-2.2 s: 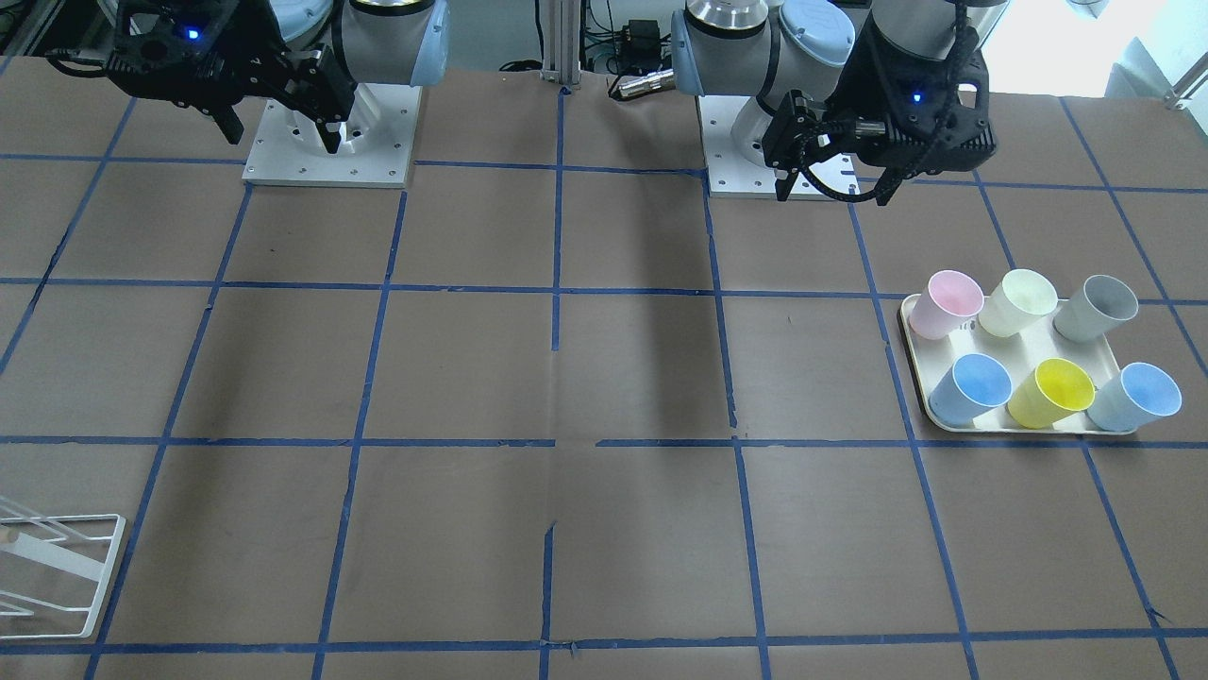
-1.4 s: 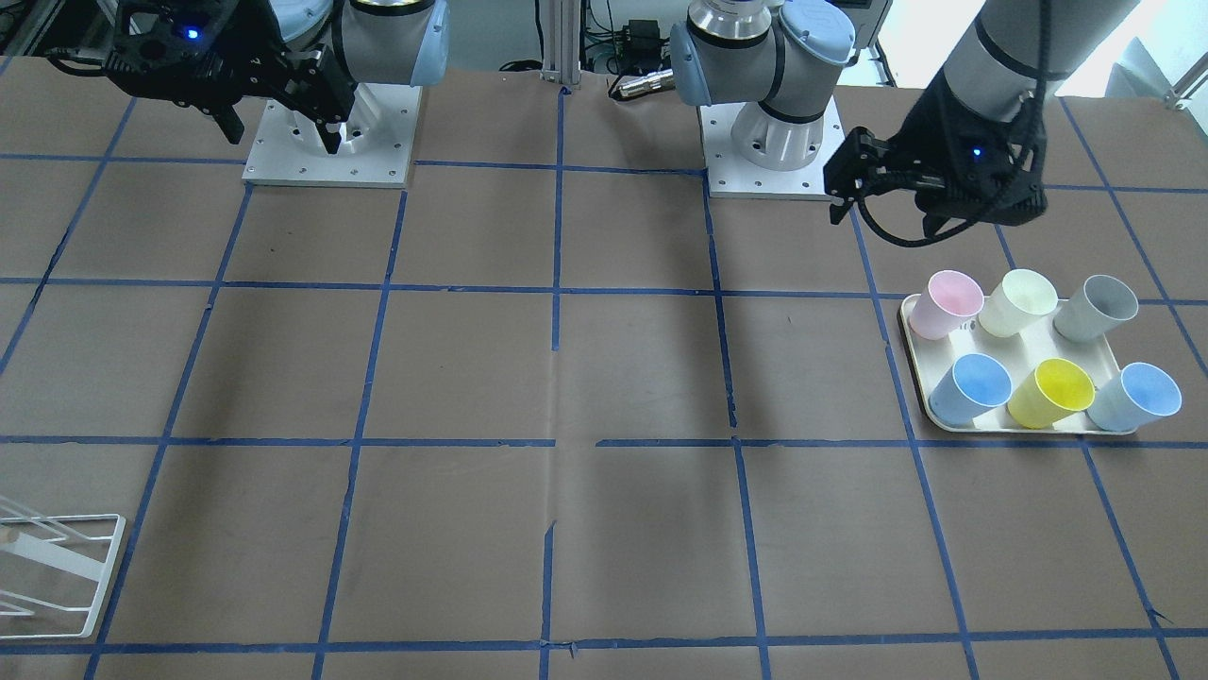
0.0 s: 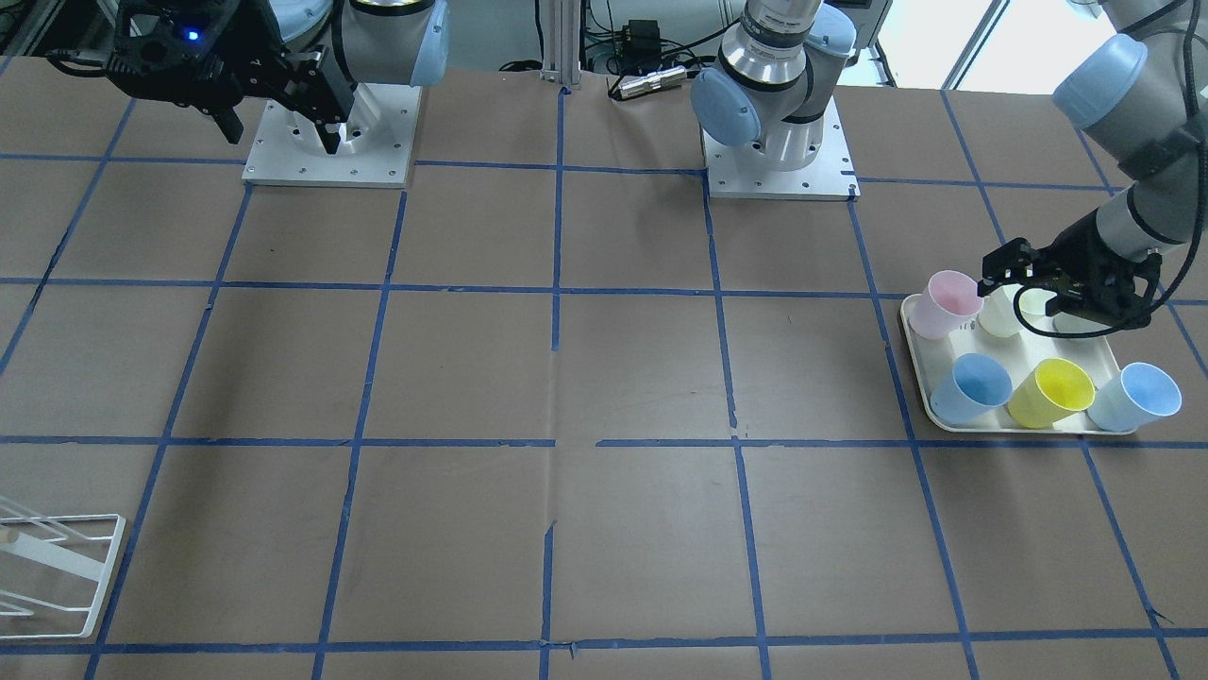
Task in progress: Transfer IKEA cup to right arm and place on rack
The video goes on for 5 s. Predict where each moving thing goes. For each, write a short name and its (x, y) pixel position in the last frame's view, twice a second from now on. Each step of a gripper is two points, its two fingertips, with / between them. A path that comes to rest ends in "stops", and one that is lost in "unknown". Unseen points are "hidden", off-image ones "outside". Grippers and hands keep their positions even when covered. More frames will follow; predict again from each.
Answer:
pale pink plastic cup: (946, 304) (946, 304) (946, 304) (946, 304) (945, 304) (945, 303) (944, 302) (950, 285) (898, 247) (821, 208) (717, 167)
robot's left gripper: (1041, 310)/(979, 292) (1026, 317)/(965, 297) (1011, 320)/(951, 299) (999, 324)/(943, 301) (996, 326)/(944, 304) (974, 321)/(955, 313) (966, 316)/(964, 315) (979, 300)/(977, 299) (953, 257)/(952, 257) (847, 229)/(846, 227) (720, 196)/(720, 194)
robot's right gripper: (333, 149)/(246, 140) (334, 155)/(247, 147) (371, 150)/(288, 153) (443, 130)/(373, 160) (471, 118)/(425, 166) (488, 95)/(468, 159) (491, 68)/(487, 144) (490, 60)/(498, 141) (489, 58)/(502, 133) (488, 57)/(503, 130) (482, 49)/(502, 130)

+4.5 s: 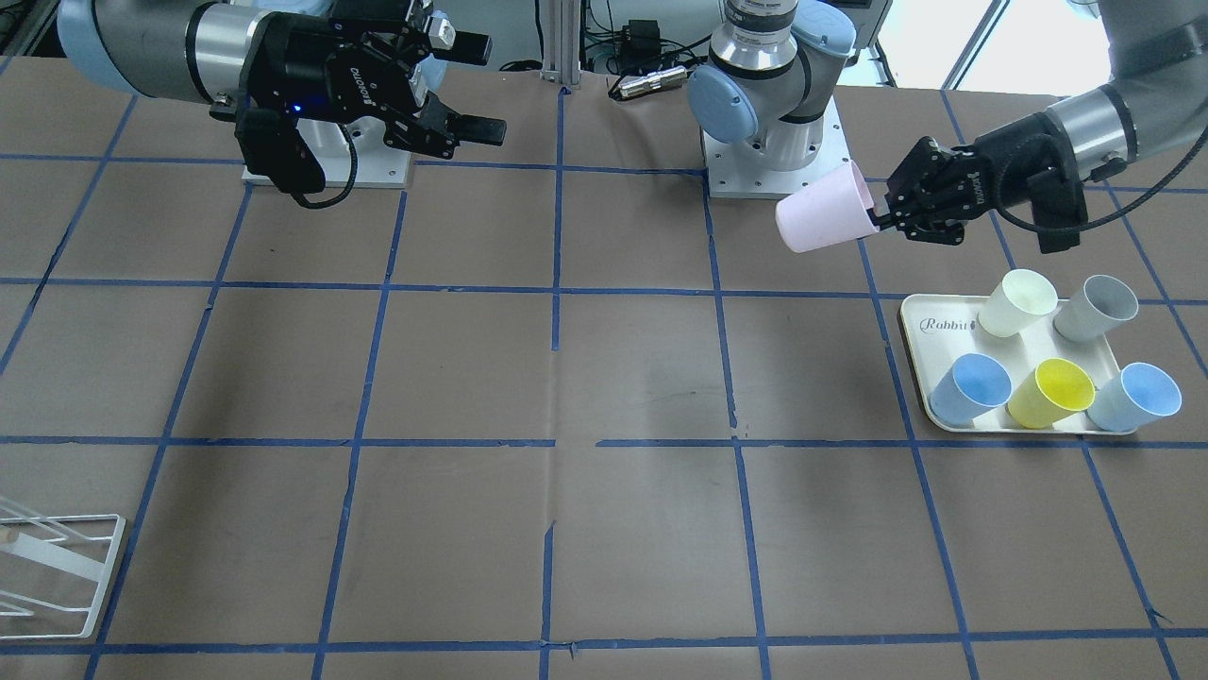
pale pink plastic cup: (825, 210) (721, 168) (618, 127) (556, 101) (539, 90) (529, 82) (524, 79) (519, 79) (466, 107) (395, 146) (309, 190)
robot's left gripper: (852, 230)/(851, 229) (725, 198)/(725, 196) (620, 163)/(620, 161) (575, 138)/(575, 136) (563, 129)/(563, 126) (549, 120)/(549, 117) (548, 119)/(548, 117) (550, 139)/(550, 95) (578, 149)/(579, 56) (614, 179)/(588, 105) (694, 259)/(640, 215)
robot's right gripper: (488, 57)/(503, 130) (482, 50)/(502, 130) (482, 45)/(502, 127) (480, 54)/(502, 131) (481, 48)/(504, 121) (487, 53)/(507, 121) (497, 64)/(512, 116) (490, 66)/(505, 117) (450, 92)/(467, 141) (378, 132)/(391, 173) (309, 166)/(287, 188)

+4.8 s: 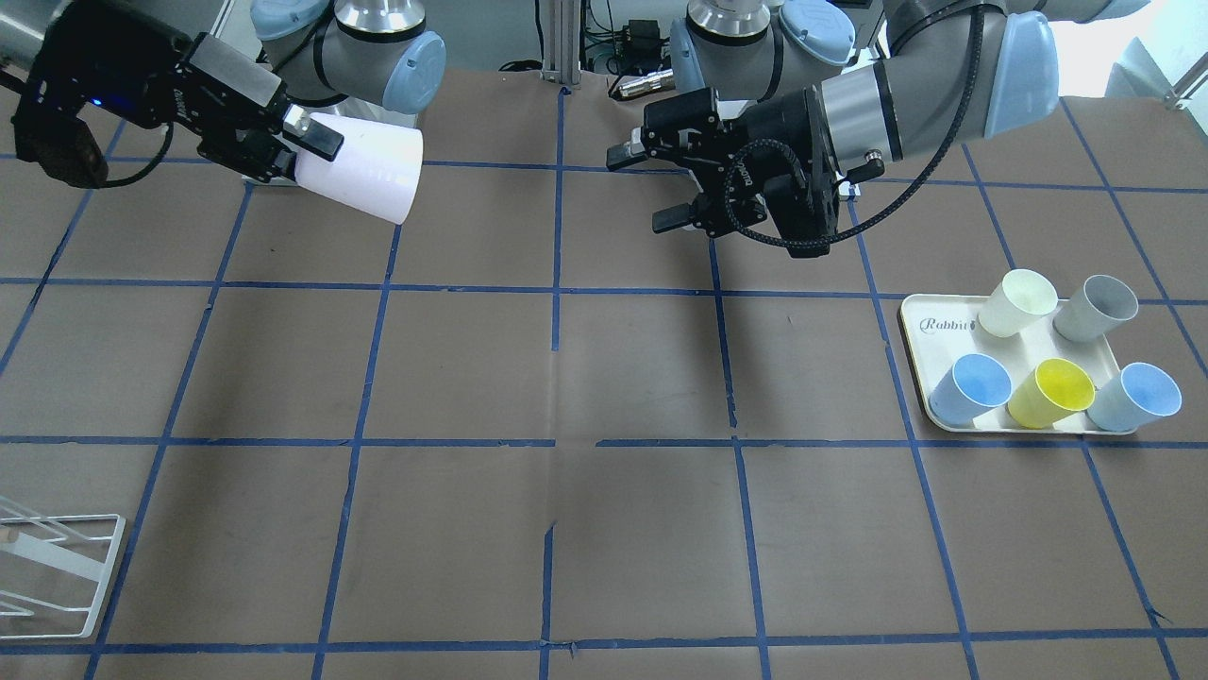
pale pink plastic cup: (359, 166) (255, 216) (150, 265) (79, 316) (42, 367) (5, 419) (3, 443) (0, 463) (0, 468) (2, 474) (10, 480)
robot's left gripper: (650, 220)/(609, 162) (751, 293)/(686, 263) (837, 282)/(751, 269) (864, 252)/(766, 242) (917, 263)/(823, 258) (911, 259)/(821, 256) (897, 258)/(806, 253) (877, 253)/(787, 246) (880, 255)/(787, 248) (881, 247)/(785, 239) (903, 248)/(808, 242)
robot's right gripper: (345, 152)/(340, 183) (253, 185)/(214, 199) (160, 228)/(100, 234) (97, 313)/(32, 315) (24, 367)/outside (4, 407)/outside outside outside outside outside (5, 471)/outside

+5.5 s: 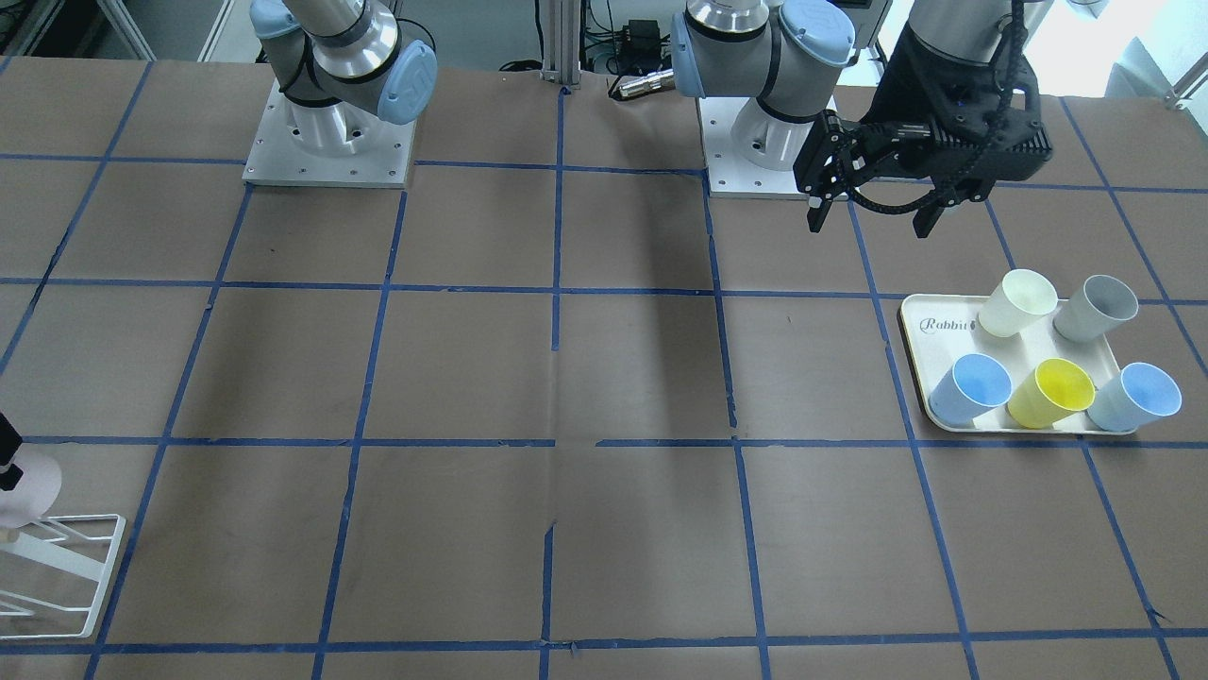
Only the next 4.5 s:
robot's left gripper: (912, 233)/(816, 227) (909, 240)/(814, 233) (895, 251)/(801, 243) (890, 252)/(797, 245) (892, 254)/(800, 248) (892, 250)/(799, 243) (895, 254)/(803, 246) (897, 258)/(804, 251) (879, 248)/(786, 239) (875, 241)/(781, 232)
robot's right gripper: (17, 476)/outside (23, 480)/outside (25, 480)/outside (35, 479)/outside (27, 436)/outside (72, 295)/outside (218, 233)/(125, 232) (315, 204)/(223, 206) (337, 163)/(249, 165) (340, 155)/(252, 158)

